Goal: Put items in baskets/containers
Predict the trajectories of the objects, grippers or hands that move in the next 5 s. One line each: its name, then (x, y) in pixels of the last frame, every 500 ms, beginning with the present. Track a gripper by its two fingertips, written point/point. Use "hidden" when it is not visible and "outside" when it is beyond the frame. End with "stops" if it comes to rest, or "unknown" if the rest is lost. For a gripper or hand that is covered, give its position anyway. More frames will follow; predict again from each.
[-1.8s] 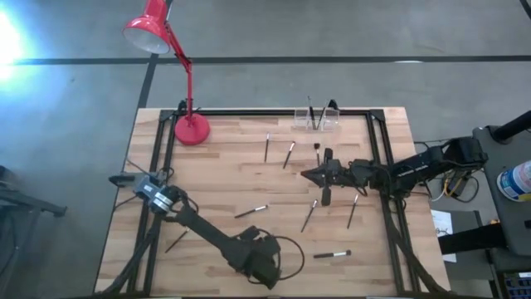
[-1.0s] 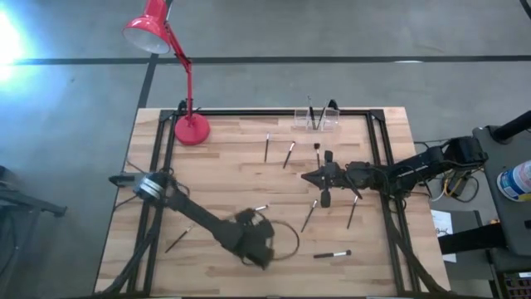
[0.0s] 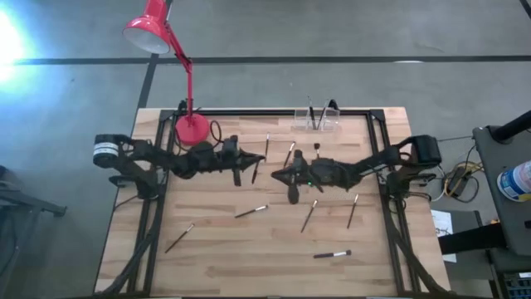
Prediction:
thick black-handled makeup brush: (256, 168) (258, 165) (267, 154) (277, 143) (290, 133) (303, 123) (314, 115) stops
robot's left gripper: (261, 156)/(261, 156) (261, 156)/(261, 156) (261, 152)/(261, 153) (246, 144)/(246, 148) stops
robot's right gripper: (271, 174)/(271, 173) (258, 164)/(261, 158) (252, 159)/(253, 158) (282, 125)/(283, 124) (310, 97)/(311, 97) (311, 102)/(312, 101) (312, 104)/(314, 103) (314, 102)/(315, 102) (321, 100)/(322, 100) (316, 104)/(318, 104) (313, 104)/(317, 102)

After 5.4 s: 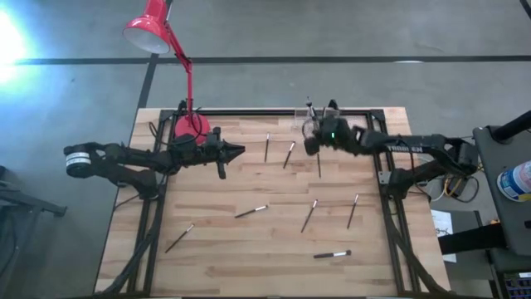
black makeup brush with wide bristles: (319, 159) (319, 159) (319, 159) (318, 159) (316, 159) (305, 157) (288, 148) (274, 146) (262, 153) (259, 154) (267, 139)
robot's left gripper: (244, 147)/(245, 148) (246, 148)/(246, 149) (253, 151)/(253, 151) (253, 150)/(253, 150) (252, 148)/(252, 148) (251, 150)/(251, 150) (256, 151)/(256, 155) (257, 147)/(256, 152) (261, 146)/(260, 151) (260, 145)/(259, 147) (267, 132)/(267, 133)
robot's right gripper: (312, 133)/(312, 133) (321, 167)/(321, 166) (319, 171)/(324, 170) (316, 171)/(320, 170) (318, 173)/(319, 172) (316, 171)/(316, 171) (294, 160)/(294, 160) (283, 155)/(283, 155) (267, 162)/(267, 162) (266, 163)/(266, 163) (277, 158)/(279, 153)

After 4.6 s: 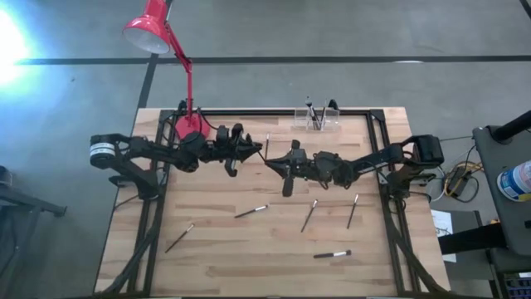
black makeup brush with wide bristles: (259, 154) (270, 136) (280, 118) (289, 109) (296, 106) (296, 108) stops
robot's left gripper: (260, 143)/(260, 143) (267, 129)/(267, 129) (281, 110)/(281, 111) (293, 100)/(293, 100) (299, 99)/(299, 100) (298, 101)/(299, 102) (295, 98)/(295, 99) (292, 98)/(293, 99) (288, 98)/(289, 99) (287, 98)/(288, 100) (264, 129)/(264, 129)
robot's right gripper: (266, 163)/(266, 162) (282, 156)/(284, 151) (305, 148)/(305, 147) stops

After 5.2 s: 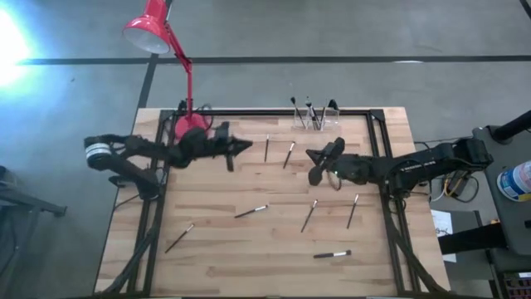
slim black and silver makeup brush: (309, 216) (309, 216) hidden hidden hidden hidden hidden (315, 112) (310, 111) (302, 109) (297, 109)
robot's left gripper: (253, 142)/(253, 142) (246, 141)/(246, 141) (245, 144)/(245, 144) (245, 144)/(245, 144) (247, 139)/(247, 139) (247, 139)/(247, 139) (244, 141)/(244, 141) (243, 135)/(243, 135) (247, 134)/(247, 134) (248, 139)/(248, 139) (247, 141)/(247, 141)
robot's right gripper: (307, 152)/(307, 152) (313, 185)/(313, 185) (313, 206)/(316, 206) (314, 203)/(319, 204) (314, 199)/(316, 199) (316, 196)/(317, 195) (315, 173)/(315, 173) (311, 126)/(311, 126) (304, 89)/(304, 89) (296, 95)/(296, 95) (295, 99)/(295, 99)

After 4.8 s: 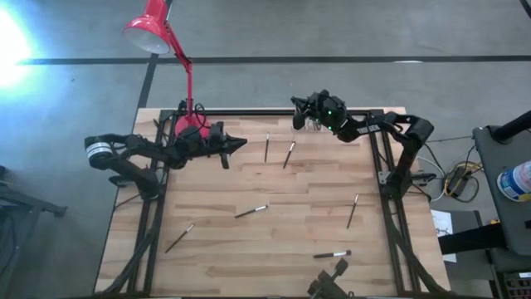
robot's left gripper: (247, 140)/(247, 140) (247, 141)/(247, 141) (247, 141)/(247, 141) (247, 141)/(247, 141) (247, 142)/(247, 142) (248, 144)/(248, 144) (242, 178)/(242, 178) (211, 217)/(211, 218) (190, 222)/(195, 225) stops
robot's right gripper: (294, 100)/(294, 100) (293, 102)/(293, 102) (291, 105)/(291, 105) (290, 107)/(290, 107) (299, 108)/(301, 107) (304, 128)/(304, 127) stops

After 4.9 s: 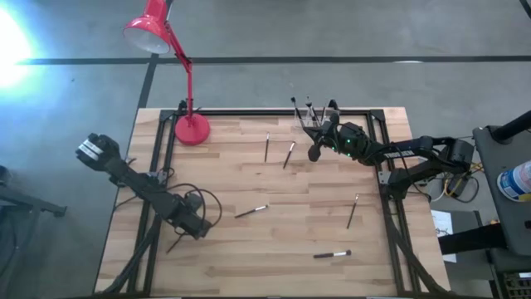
slim black and silver makeup brush: (180, 238) (202, 220) (224, 202) (243, 182) (250, 167) (257, 163) (266, 154) (282, 136) (298, 118) (305, 112) (306, 114)
robot's left gripper: (193, 224)/(194, 225) (199, 220)/(199, 220) (226, 198)/(226, 198) (244, 166)/(244, 166) (250, 155)/(250, 155) (256, 152)/(256, 152) (258, 150)/(258, 150) (255, 147)/(256, 148) (249, 147)/(249, 149) stops
robot's right gripper: (303, 129)/(303, 129) (303, 129)/(303, 129) (303, 129)/(303, 129) (301, 131)/(301, 131) (285, 151)/(285, 150) (265, 161)/(265, 155) (255, 158)/(255, 153) (256, 153)/(256, 153) (287, 108)/(287, 107) (299, 91)/(299, 91) (299, 99)/(300, 99)

